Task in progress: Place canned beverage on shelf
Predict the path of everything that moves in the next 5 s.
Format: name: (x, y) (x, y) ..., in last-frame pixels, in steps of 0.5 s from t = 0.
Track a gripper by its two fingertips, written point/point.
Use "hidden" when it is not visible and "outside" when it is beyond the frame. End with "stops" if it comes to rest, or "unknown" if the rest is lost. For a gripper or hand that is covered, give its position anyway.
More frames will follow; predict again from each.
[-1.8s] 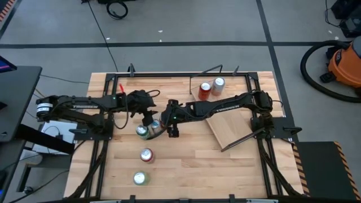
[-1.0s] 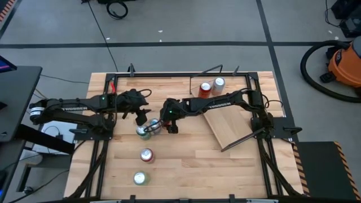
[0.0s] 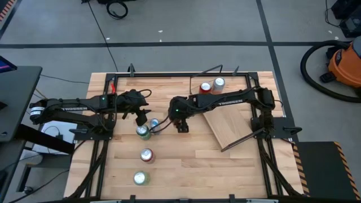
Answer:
red soda can: (177, 120) (189, 118) (205, 115) (215, 111) (217, 110) (217, 109) (217, 108) (217, 105) (219, 102) (220, 100) hidden
robot's right gripper: (174, 124)/(173, 112) (186, 122)/(186, 110) (199, 120)/(199, 107) (211, 112)/(213, 100) (211, 110)/(214, 98) (212, 109)/(216, 96) (216, 107)/(221, 94) (217, 104)/(224, 92) (220, 101)/(228, 89) (218, 100)/(226, 90) (214, 100)/(224, 91)

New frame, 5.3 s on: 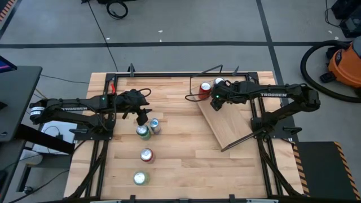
robot's left gripper: (149, 104)/(152, 110) (149, 104)/(152, 110) (149, 104)/(152, 110) (149, 104)/(152, 110) (149, 104)/(152, 110) (149, 104)/(152, 110) (149, 104)/(152, 110) (154, 100)/(156, 106) (156, 97)/(158, 104) (155, 112)/(155, 121) (158, 115)/(158, 126)
robot's right gripper: (216, 99)/(226, 91) (218, 97)/(228, 90) (220, 96)/(230, 89) (221, 98)/(230, 90) (221, 97)/(230, 89) (221, 98)/(230, 89) (218, 94)/(228, 85) (198, 103)/(204, 91) (187, 111)/(192, 99) (178, 120)/(182, 107) (176, 124)/(180, 111)

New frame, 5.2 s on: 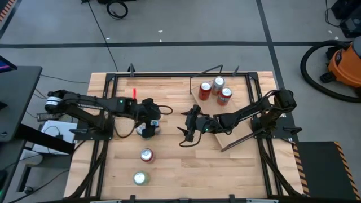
slim silver and blue can: (156, 126) (157, 124) (159, 122) (167, 117) (174, 115) (179, 116) (179, 118) (177, 120) stops
robot's left gripper: (158, 115)/(159, 127) (156, 118)/(155, 129) (158, 118)/(156, 127) (168, 111)/(166, 120) (176, 110)/(172, 118) (183, 111)/(179, 119) (181, 116)/(175, 124) (181, 113)/(174, 124) (176, 109)/(170, 121) (171, 106)/(171, 120) (171, 106)/(171, 120)
robot's right gripper: (177, 126)/(181, 113) (178, 128)/(181, 115) (179, 132)/(182, 119) (182, 131)/(185, 118) (186, 132)/(187, 119) (188, 134)/(188, 121) (187, 133)/(188, 120) (187, 133)/(188, 120) (187, 133)/(188, 120) (188, 132)/(189, 119) (185, 124)/(188, 111)

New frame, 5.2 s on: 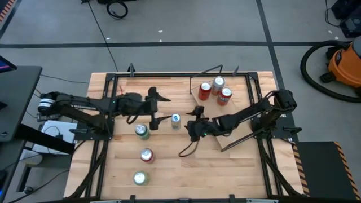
robot's left gripper: (171, 100)/(172, 116) (163, 91)/(167, 106) (164, 92)/(165, 107) (160, 93)/(161, 107) (158, 97)/(159, 110) stops
robot's right gripper: (184, 125)/(186, 112) (184, 123)/(184, 108) (179, 121)/(178, 105) (173, 127)/(171, 112) (176, 128)/(172, 115) (174, 126)/(172, 117) (180, 124)/(178, 115) (194, 114)/(192, 105) (204, 110)/(203, 101) (207, 107)/(207, 97) (209, 106)/(208, 96)

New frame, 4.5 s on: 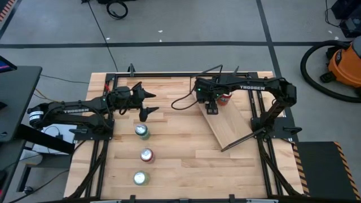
robot's left gripper: (156, 96)/(159, 108) (156, 96)/(159, 108) (156, 96)/(159, 108) (156, 97)/(159, 108) (156, 97)/(159, 108) (156, 97)/(159, 108) (156, 97)/(159, 108) (156, 95)/(159, 107) (158, 102)/(159, 115) (151, 107)/(152, 120) (147, 110)/(148, 122)
robot's right gripper: (207, 107)/(207, 97) (209, 106)/(208, 96) (212, 107)/(210, 97) (213, 106)/(211, 95) (213, 107)/(211, 94) (209, 105)/(208, 92) (203, 105)/(202, 91) (190, 112)/(189, 98) (181, 129)/(179, 115) (176, 127)/(177, 113) (179, 126)/(179, 113)

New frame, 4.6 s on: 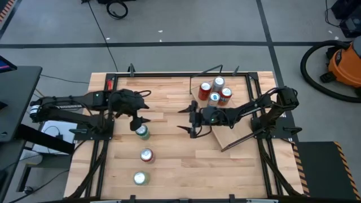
green soda can: (143, 132) (143, 132) (143, 132) (143, 132) (143, 132) (144, 132) (149, 129) (160, 126) (166, 126) (168, 126) (169, 126)
robot's left gripper: (149, 108)/(150, 121) (147, 111)/(148, 123) (145, 118)/(149, 128) (144, 121)/(146, 133) (144, 122)/(145, 135) (142, 125)/(142, 137) (150, 121)/(145, 132) (162, 120)/(155, 129) (169, 123)/(161, 132) (172, 117)/(165, 129) (167, 108)/(162, 121)

